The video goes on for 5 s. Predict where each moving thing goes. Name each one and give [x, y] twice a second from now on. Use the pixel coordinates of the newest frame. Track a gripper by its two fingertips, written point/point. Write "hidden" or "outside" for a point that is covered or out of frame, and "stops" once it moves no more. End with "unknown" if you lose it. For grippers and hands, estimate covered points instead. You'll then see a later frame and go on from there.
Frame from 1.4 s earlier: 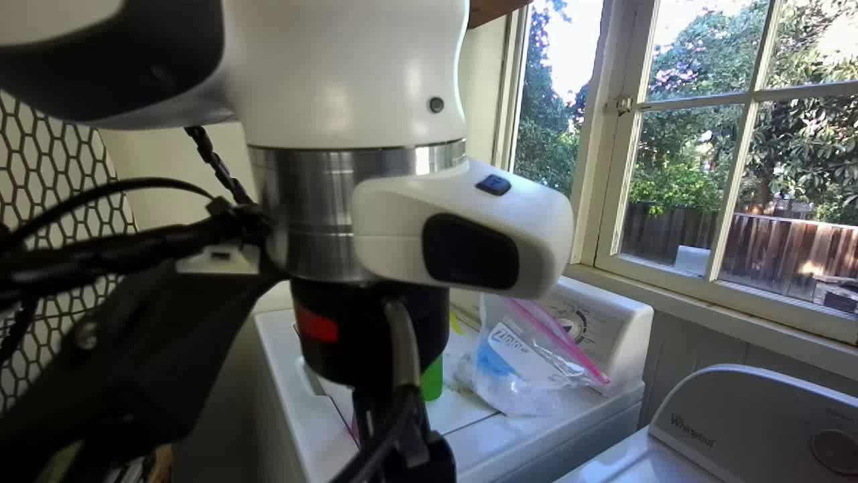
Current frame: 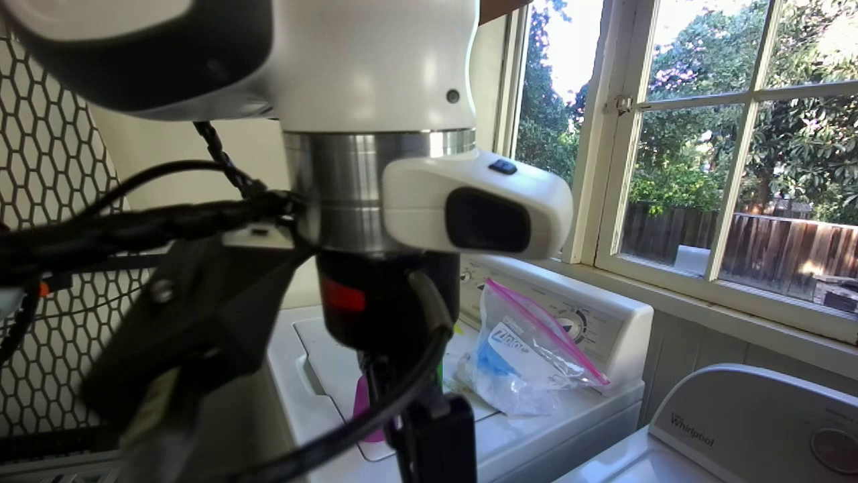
gripper: outside/[382, 420] [459, 425]/[411, 368] [483, 421]/[441, 369] [485, 419]/[443, 367] [485, 419]/[444, 367] [477, 366]/[454, 323] [451, 329]/[445, 297] [450, 327]/[446, 295] [453, 304]/[453, 268] [472, 311]/[473, 274] [492, 319]/[498, 280]

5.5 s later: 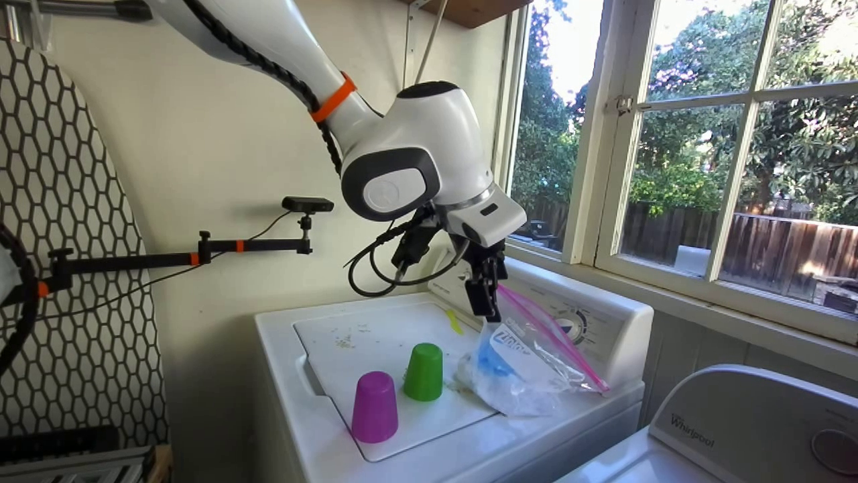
clear zip bag with pink seal: [527, 357] [527, 357] [527, 357] [527, 358] [527, 359] [526, 360] [521, 362] [509, 355] [494, 353] [475, 352] [462, 352]
gripper: [495, 320]/[501, 281] [497, 330]/[504, 290] [509, 333]/[519, 293] [516, 341]/[528, 300] [524, 345]/[537, 303] [516, 354]/[529, 313] [500, 345]/[507, 322] [463, 325]/[463, 325] [439, 317]/[439, 316] [422, 312]/[422, 311] [404, 309]/[404, 308]

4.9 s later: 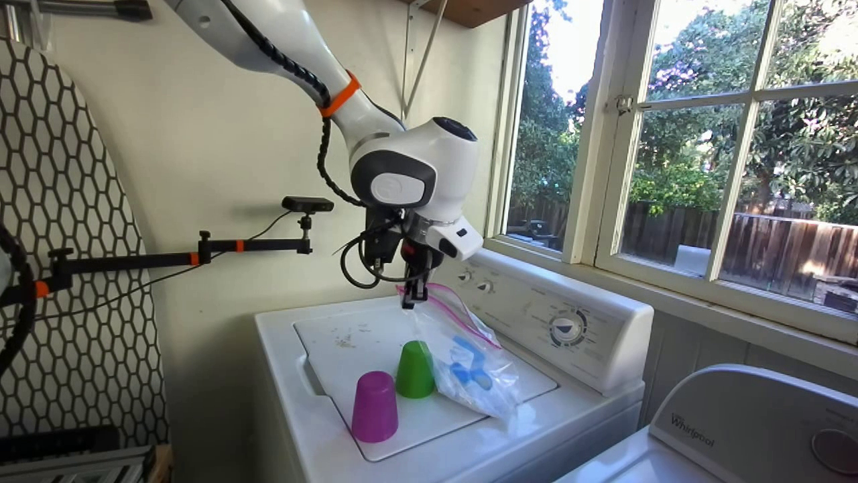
gripper: [407, 309]/[407, 308] [391, 309]/[391, 309] [395, 310]/[391, 300] [415, 298]/[404, 271] [426, 300]/[421, 277] [434, 299]/[434, 295] [438, 304]/[438, 304] [436, 307]/[436, 307] [433, 303]/[433, 303] [428, 310]/[428, 310] [425, 308]/[426, 307]

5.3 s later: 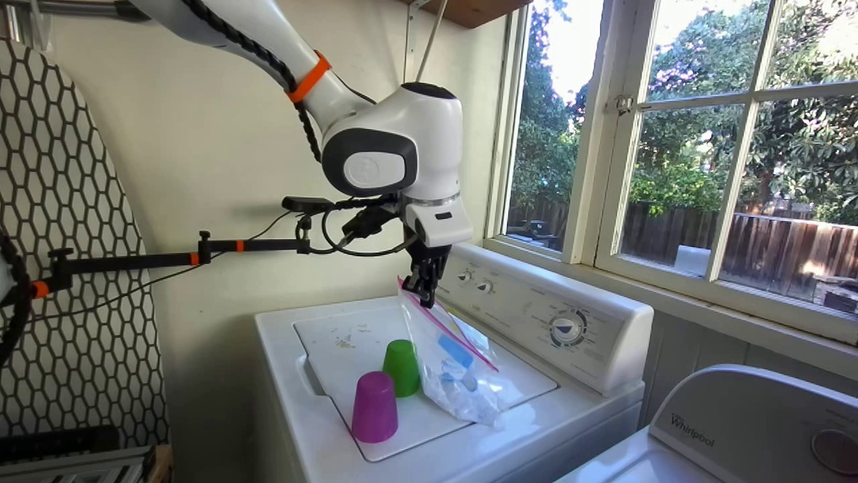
gripper: [427, 307]/[427, 307] [433, 309]/[433, 308] [436, 309]/[436, 309] [438, 311]/[438, 310] [443, 312]/[443, 312] [445, 313]/[445, 312] [453, 313]/[453, 313] [460, 312]/[461, 311] [454, 320]/[454, 320] [443, 329]/[443, 328] [437, 329]/[438, 328]

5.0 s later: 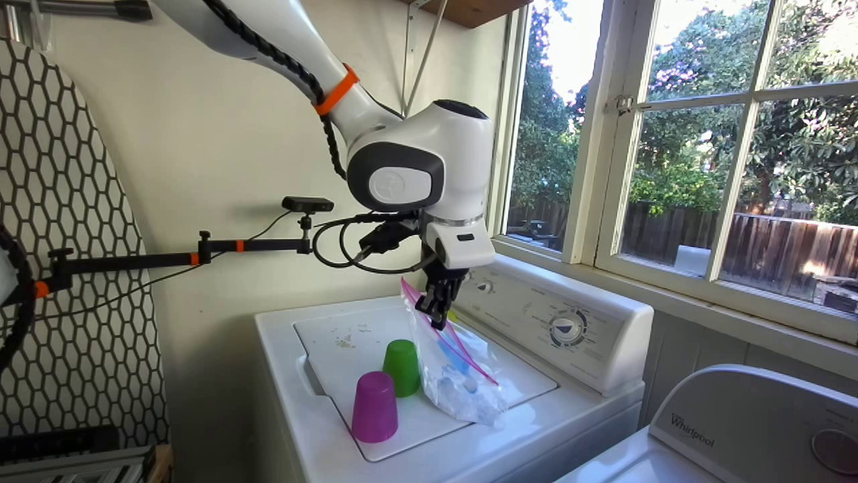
gripper: [437, 329]/[438, 328] [439, 323]/[439, 323] [433, 326]/[435, 323] [435, 330]/[451, 309] [431, 335]/[454, 303] [432, 333]/[454, 302] [440, 330]/[451, 314] [446, 326]/[446, 326] [443, 335]/[443, 335] [433, 345]/[444, 329] [438, 350]/[455, 318]

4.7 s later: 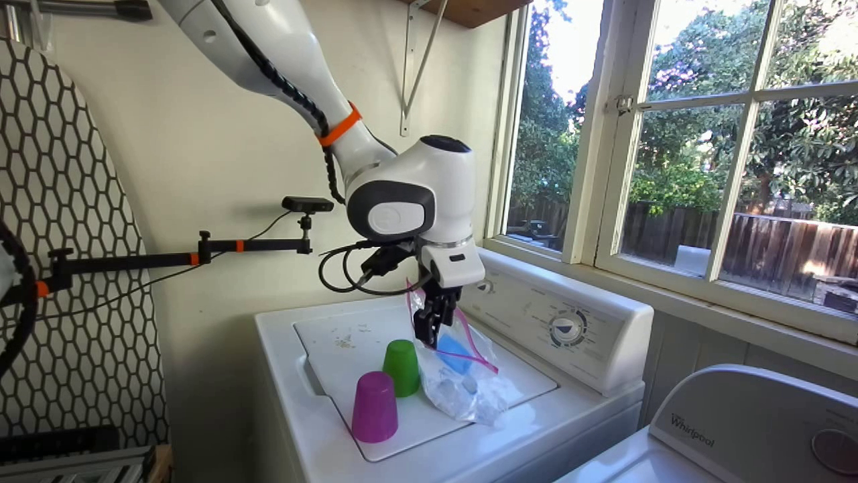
gripper: [431, 348]/[445, 326] [445, 349]/[461, 315] [456, 343]/[465, 322] [464, 340]/[465, 339] [459, 360]/[459, 360] [448, 357]/[448, 357] [435, 358]/[435, 358] [470, 366]/[470, 366] [480, 367]/[480, 367] [489, 375]/[489, 375] [457, 373]/[457, 372]

